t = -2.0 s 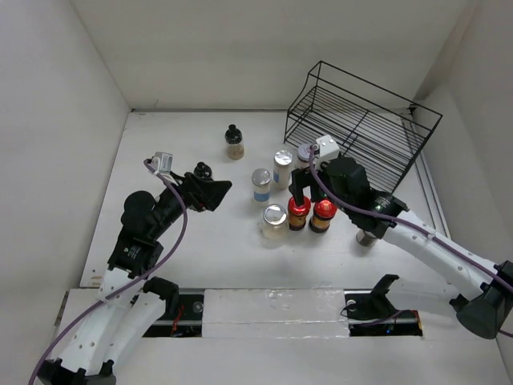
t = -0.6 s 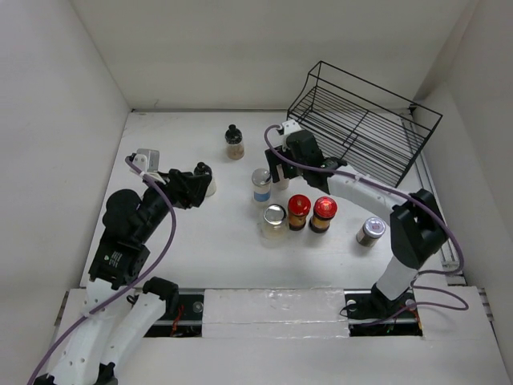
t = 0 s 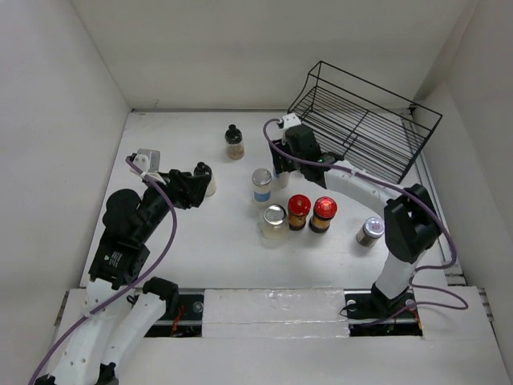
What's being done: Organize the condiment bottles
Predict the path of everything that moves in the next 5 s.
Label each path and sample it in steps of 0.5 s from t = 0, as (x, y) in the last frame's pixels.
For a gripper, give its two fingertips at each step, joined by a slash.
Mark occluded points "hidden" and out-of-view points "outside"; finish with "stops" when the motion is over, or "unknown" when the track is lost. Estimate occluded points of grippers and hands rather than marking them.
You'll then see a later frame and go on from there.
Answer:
blue-label bottle with silver lid: (282, 168) (311, 71) (324, 64) (329, 69) (326, 76) stops
blue-label bottle with silver lid: (261, 187) (261, 187) (261, 187) (261, 187) (261, 187) (261, 187) (261, 187) (261, 187) (261, 187) (277, 160) (330, 78)
robot's left gripper: (190, 172)/(209, 175) (193, 172)/(211, 175) (193, 171)/(212, 173) (192, 170)/(211, 171) (191, 170)/(210, 171) (191, 169)/(210, 171) (192, 170)/(209, 171) (191, 170)/(199, 170) (187, 170)/(203, 170) stops
robot's right gripper: (275, 161)/(291, 156) (309, 66)/(329, 64) (326, 49)/(344, 50) (329, 65)/(347, 66) (324, 75)/(341, 76) (312, 61)/(336, 64) (328, 71)/(334, 71) (255, 177)/(277, 163) (252, 189)/(272, 177) (255, 178)/(270, 170) (339, 56)/(360, 55)

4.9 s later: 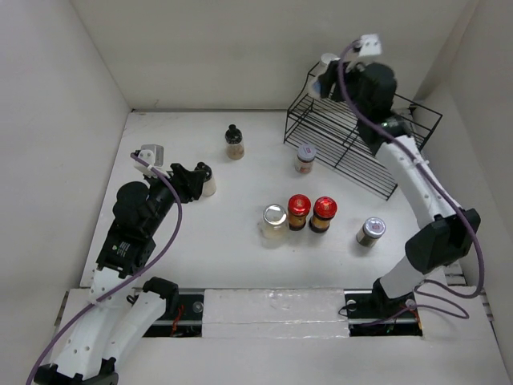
blue-label bottle with silver lid: (325, 77) (325, 77) (325, 77) (323, 78) (312, 91) stops
blue-label bottle with silver lid: (324, 82) (352, 67) (352, 78) (346, 91) (336, 106) (326, 103) stops
red-lidded sauce jar: (322, 215) (322, 215) (322, 215) (322, 215) (322, 215) (322, 215) (322, 215) (322, 215) (323, 214) (326, 199) (338, 130)
small jar with white lid: (305, 159) (305, 159) (305, 159) (305, 159) (297, 172) stops
black wire rack: (360, 131) (360, 131) (359, 130) (358, 132) (352, 144) stops
robot's right gripper: (316, 78)/(335, 76) (352, 50)/(370, 51) (349, 71)/(366, 72) (341, 84)/(358, 85) (329, 99)/(346, 99) (317, 92)/(343, 89) (315, 135)/(332, 134) (320, 202)/(348, 200) (312, 209)/(338, 205) (320, 201)/(341, 197) (338, 100)/(362, 100)

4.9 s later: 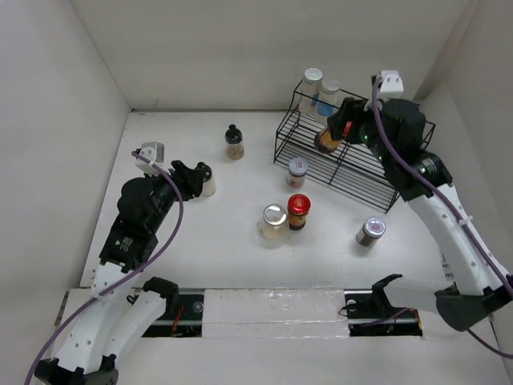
red-lidded sauce jar: (334, 136) (358, 100) (354, 106) (349, 111) (349, 111) (349, 111) (349, 111) (348, 110) stops
red-lidded sauce jar: (298, 213) (298, 213) (298, 213) (298, 213) (298, 213) (298, 213) (301, 210) (341, 130) (379, 101) (374, 110) (368, 115)
robot's right gripper: (330, 117)/(354, 116) (359, 66)/(381, 69) (348, 88)/(369, 90) (340, 87)/(365, 88) (300, 144)/(317, 138) (288, 206)/(313, 195) (291, 208)/(311, 200) (322, 126)/(346, 123) (377, 85)/(400, 89) (372, 99)/(394, 103) (361, 102)/(385, 106)

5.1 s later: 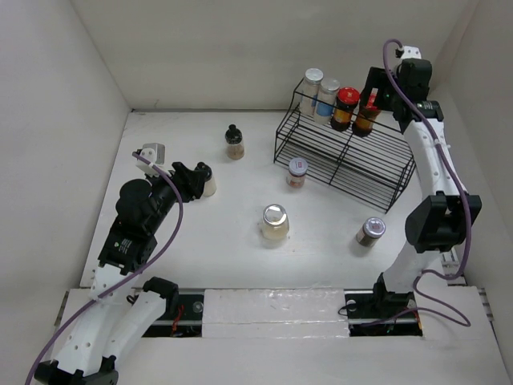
wide glass jar with silver lid: (274, 222) (274, 222) (274, 222) (272, 223) (275, 214) (294, 172) (313, 130) (313, 119) (307, 118) (302, 117) (302, 117)
robot's right gripper: (362, 95)/(388, 98) (297, 149)/(313, 143) (268, 216)/(290, 202) (260, 220)/(281, 205) (263, 219)/(280, 208) (332, 110)/(358, 108) (317, 108)/(339, 104) (302, 113)/(323, 108) (291, 111)/(315, 105) (245, 110)/(261, 102) (226, 143)/(242, 134)

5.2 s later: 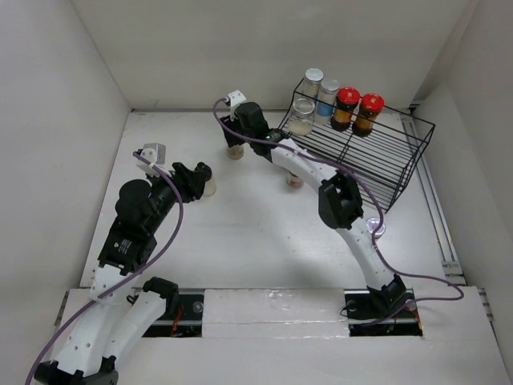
black-capped bottle of tan spice: (234, 143) (233, 140) (232, 137) (244, 140) (327, 113) (328, 124) (328, 132) stops
black-capped bottle of white powder: (204, 180) (204, 180) (204, 180) (204, 180) (204, 180) (204, 180) (204, 180) (204, 180) (205, 180) (250, 134) (327, 117)
robot's left gripper: (191, 171)/(206, 171) (191, 171)/(206, 171) (192, 171)/(207, 171) (192, 171)/(207, 171) (192, 171)/(207, 171) (192, 171)/(207, 171) (190, 170)/(205, 170) (160, 170)/(173, 167) (169, 170)/(182, 167) (170, 170)/(183, 167) (174, 170)/(187, 167)
robot's right gripper: (226, 136)/(239, 129) (226, 131)/(236, 126) (227, 126)/(233, 124) (243, 125)/(249, 122) (334, 96)/(343, 95) (329, 116)/(337, 115) (309, 107)/(314, 105) (201, 183)/(213, 168) (194, 168)/(198, 163) (214, 151)/(220, 146) (355, 81)/(364, 80)

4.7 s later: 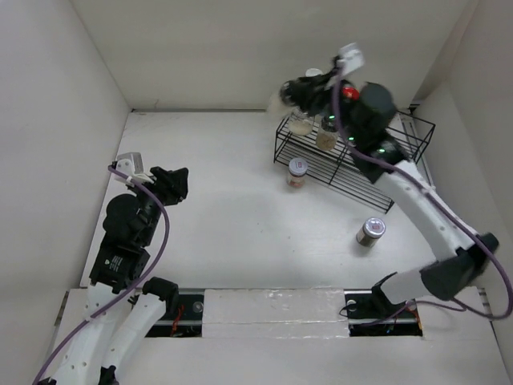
black-capped bottle of white powder: (285, 99) (359, 131) (350, 136) stops
small jar with white lid: (297, 172) (297, 172) (297, 172) (297, 172) hidden hidden hidden hidden (370, 152) (366, 152) (366, 152)
robot's left gripper: (172, 170)/(185, 168) (175, 170)/(188, 167) (177, 170)/(190, 168) (177, 170)/(191, 168) (178, 170)/(191, 168) (178, 170)/(191, 168) (179, 169)/(192, 168) (180, 169)/(193, 168) (180, 169)/(193, 168) (180, 170)/(194, 168) (187, 177)/(203, 175)
robot's right gripper: (287, 84)/(295, 79) (361, 104)/(370, 103) (351, 114)/(359, 114) (345, 110)/(364, 111) (290, 176)/(312, 172) (284, 173)/(306, 170) (279, 175)/(297, 172) (348, 126)/(370, 128) (358, 149)/(378, 154) (365, 140)/(393, 150) (369, 200)/(395, 215)

